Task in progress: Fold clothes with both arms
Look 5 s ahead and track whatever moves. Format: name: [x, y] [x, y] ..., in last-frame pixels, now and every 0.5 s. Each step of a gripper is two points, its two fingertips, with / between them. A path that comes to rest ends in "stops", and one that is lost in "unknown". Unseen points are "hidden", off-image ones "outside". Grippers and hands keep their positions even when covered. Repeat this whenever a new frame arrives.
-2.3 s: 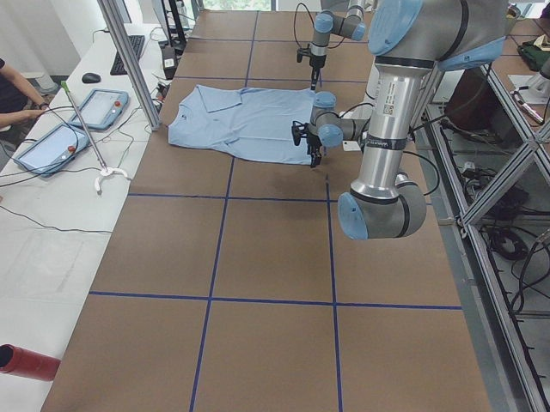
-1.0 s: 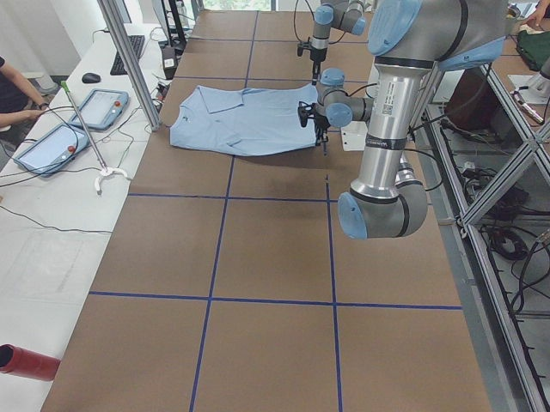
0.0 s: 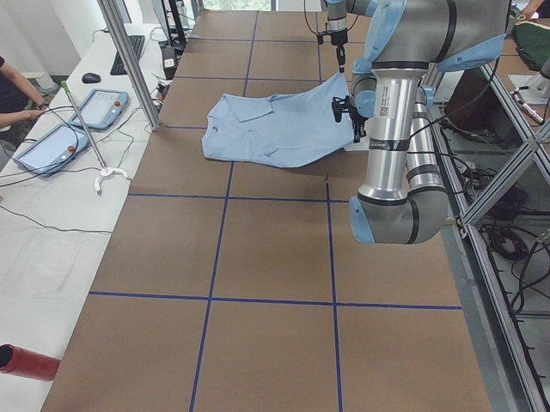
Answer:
light blue shirt: [278, 127] [270, 128] [262, 129] [255, 130] [248, 130] [245, 130] stops
robot's left gripper: [356, 142]/[356, 142] [342, 141]/[342, 141] [315, 138]/[315, 138] [277, 139]/[277, 139] [244, 145]/[244, 144] [225, 151]/[225, 150] [216, 158]/[216, 157] [214, 157]/[214, 157] [214, 155]/[214, 154] [214, 158]/[214, 149] [215, 158]/[214, 143]
robot's right gripper: [342, 74]/[342, 74] [326, 80]/[326, 80] [299, 75]/[299, 75] [275, 71]/[275, 71] [249, 72]/[249, 72] [228, 77]/[228, 77] [227, 82]/[227, 82] [227, 83]/[227, 83] [228, 83]/[228, 83] [226, 84]/[230, 82] [235, 84]/[242, 80]

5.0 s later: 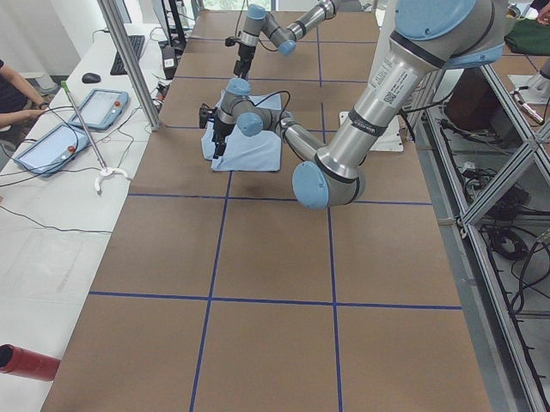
light blue shirt: [244, 133] [244, 133] [244, 133] [244, 133] [246, 132] [263, 124] [281, 116] [297, 109] stops
robot's left gripper: [215, 158]/[214, 143] [215, 158]/[214, 142] [215, 158]/[215, 142] [215, 158]/[215, 142] [215, 157]/[215, 141] [216, 156]/[215, 141] [216, 154]/[215, 138] [230, 146]/[228, 129] [275, 148]/[267, 133] [302, 153]/[290, 141] [307, 152]/[295, 142]
robot's right gripper: [236, 84]/[243, 81] [265, 92]/[269, 88] [270, 97]/[274, 91] [273, 98]/[274, 96] [279, 96]/[279, 95] [315, 86]/[315, 86] [350, 87]/[349, 85] [334, 84]/[332, 81] [301, 69]/[301, 68] [292, 64]/[293, 63] [292, 64]/[292, 63]

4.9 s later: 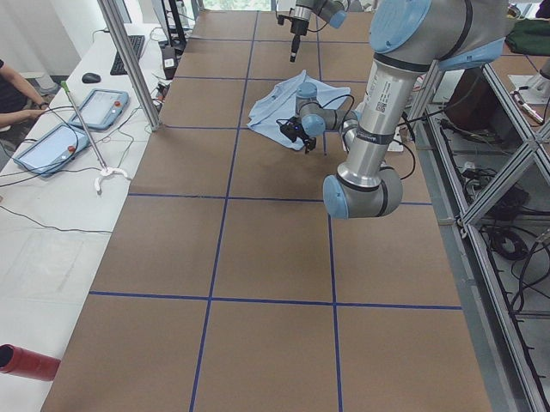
light blue shirt: [297, 110] [297, 110] [297, 110] [297, 110] [297, 110] [297, 110] [295, 111] [288, 115] [274, 121] [259, 127] [253, 130]
robot's left gripper: [307, 153]/[294, 142] [306, 146]/[300, 141] [305, 144]/[302, 142] [309, 149]/[297, 138] [309, 153]/[296, 142] [305, 151]/[299, 145] [300, 147]/[300, 147] [277, 147]/[276, 147] [239, 146]/[239, 146] [210, 141]/[210, 141] [201, 142]/[201, 140]

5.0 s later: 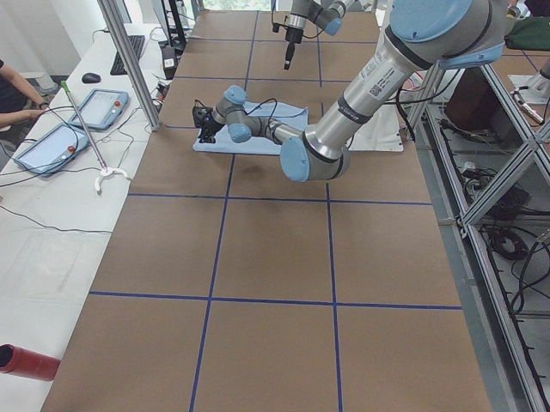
robot's left gripper: [201, 142]/[200, 140] [202, 149]/[201, 133] [217, 147]/[217, 129] [225, 147]/[225, 129] [227, 148]/[227, 130] [228, 148]/[228, 130] [229, 147]/[229, 129] [234, 147]/[233, 129] stops
robot's right gripper: [286, 71]/[287, 70] [283, 79]/[284, 76] [287, 98]/[286, 89] [296, 118]/[291, 106] [300, 118]/[294, 105] [302, 118]/[295, 105] [302, 117]/[295, 104] [299, 115]/[293, 101] [298, 111]/[292, 97] [298, 105]/[292, 92] [286, 103]/[281, 90]

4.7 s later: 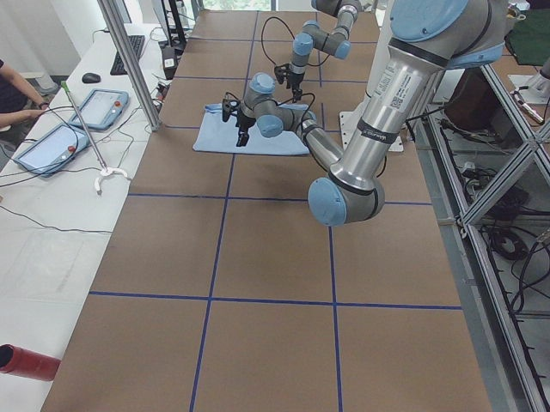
robot's right gripper: [294, 103]/[288, 90] [279, 107]/[274, 94] [272, 116]/[267, 102] [271, 114]/[267, 101] [271, 113]/[267, 100] [270, 109]/[266, 96] [268, 102]/[264, 90] [264, 98]/[260, 86] [258, 108]/[254, 95] stops

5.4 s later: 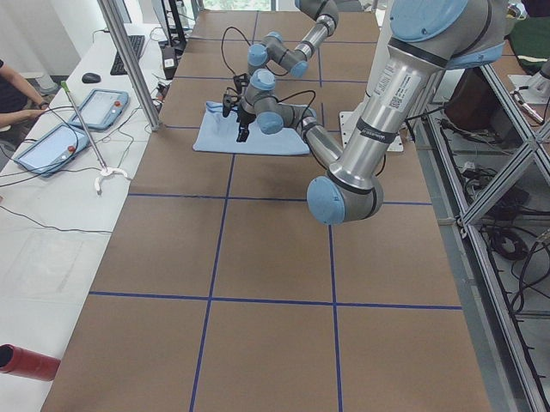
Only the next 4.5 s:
robot's left gripper: [238, 141]/[238, 123] [238, 142]/[239, 124] [238, 142]/[238, 124] [238, 141]/[238, 123] [238, 140]/[239, 122] [238, 139]/[238, 121] [241, 137]/[241, 118] [266, 142]/[263, 124] [297, 151]/[287, 135] [310, 155]/[298, 142]
robot's right gripper: [257, 111]/[253, 98] [257, 111]/[252, 98] [259, 112]/[254, 99] [259, 112]/[254, 99] [256, 109]/[252, 95] [254, 105]/[250, 91] [252, 100]/[248, 88] [262, 89]/[259, 78] [276, 82]/[275, 74] [280, 85]/[278, 78]

